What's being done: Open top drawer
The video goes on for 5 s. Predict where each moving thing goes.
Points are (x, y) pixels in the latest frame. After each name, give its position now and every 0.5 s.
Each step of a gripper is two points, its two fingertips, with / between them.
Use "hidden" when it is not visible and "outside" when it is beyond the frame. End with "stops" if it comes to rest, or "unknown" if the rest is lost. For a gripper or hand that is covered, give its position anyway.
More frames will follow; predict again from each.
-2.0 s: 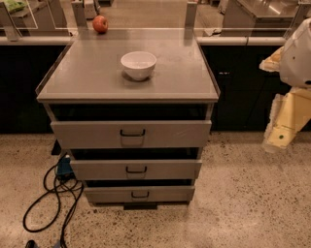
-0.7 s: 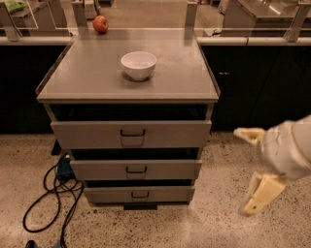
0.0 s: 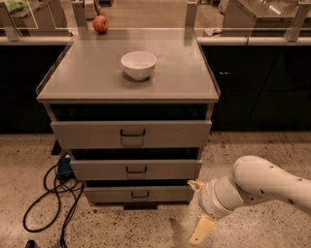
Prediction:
white gripper with yellow fingers: (189, 182)/(193, 242) (189, 178)/(191, 239) (187, 167)/(182, 225) (189, 138)/(176, 195) (187, 118)/(172, 174) (182, 107)/(169, 162) (178, 107)/(165, 160) (177, 107)/(163, 156) (175, 110)/(159, 158) (174, 113)/(155, 160) (173, 114)/(154, 154)

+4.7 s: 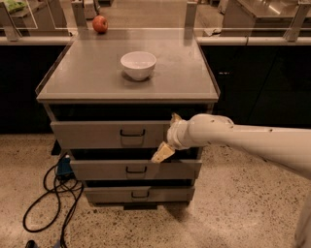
gray drawer with black handle: (131, 134) (131, 134) (131, 134) (131, 134) (131, 135) (130, 136) (130, 137) (130, 137) (130, 139) (130, 140) (130, 141)
white gripper with yellow fingers: (174, 114)/(153, 161) (173, 114)/(155, 151) (173, 115)/(157, 140) (173, 115)/(159, 138) (171, 116)/(160, 136) (169, 118)/(160, 134) (167, 120)/(159, 134) (165, 122)/(159, 134) (165, 123)/(159, 136) (166, 126)/(159, 139) (166, 129)/(159, 142)

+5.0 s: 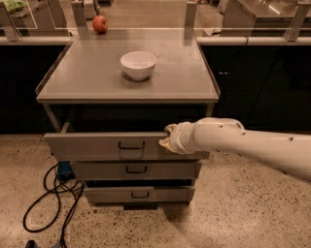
gray drawer with black handle: (130, 141) (130, 144) (130, 147) stops
white gripper with yellow fingers: (166, 129)/(159, 142) (166, 133)/(160, 146) (166, 138)/(161, 151) (167, 143)/(163, 155) (169, 149)/(166, 158) (171, 155)/(169, 162) (172, 158)/(170, 165) (180, 146)/(166, 179) (190, 131)/(165, 187) (192, 124)/(168, 180) (194, 124)/(171, 179)

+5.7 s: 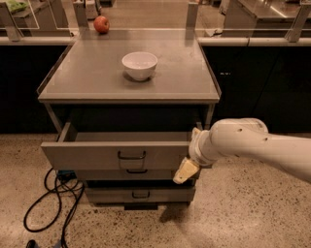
gray drawer with black handle: (131, 147) (130, 147) (130, 147) (130, 147) (130, 147) (130, 148) (130, 150) (130, 152) stops
white gripper with yellow fingers: (195, 129)/(175, 181) (188, 131)/(171, 186) (187, 133)/(170, 189) (186, 133)/(170, 177) (185, 134)/(171, 167) (184, 135)/(173, 160) (180, 141)/(173, 158) (178, 144)/(173, 161) (177, 145)/(173, 161) (177, 148)/(172, 165) (177, 149)/(172, 165)

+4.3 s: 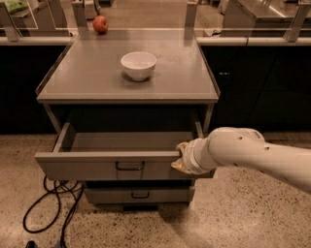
gray drawer with black handle: (129, 154) (130, 154) (130, 156) (129, 158) (129, 160) (129, 162) (128, 165) (128, 168) stops
white gripper with yellow fingers: (177, 148)/(172, 165) (177, 148)/(172, 165) (177, 152)/(172, 169) (177, 157)/(172, 172) (177, 161)/(172, 176) (177, 165)/(172, 181) (177, 170)/(172, 186) (177, 175)/(172, 192) (177, 180)/(172, 197) (177, 180)/(172, 197) (179, 178)/(172, 196)

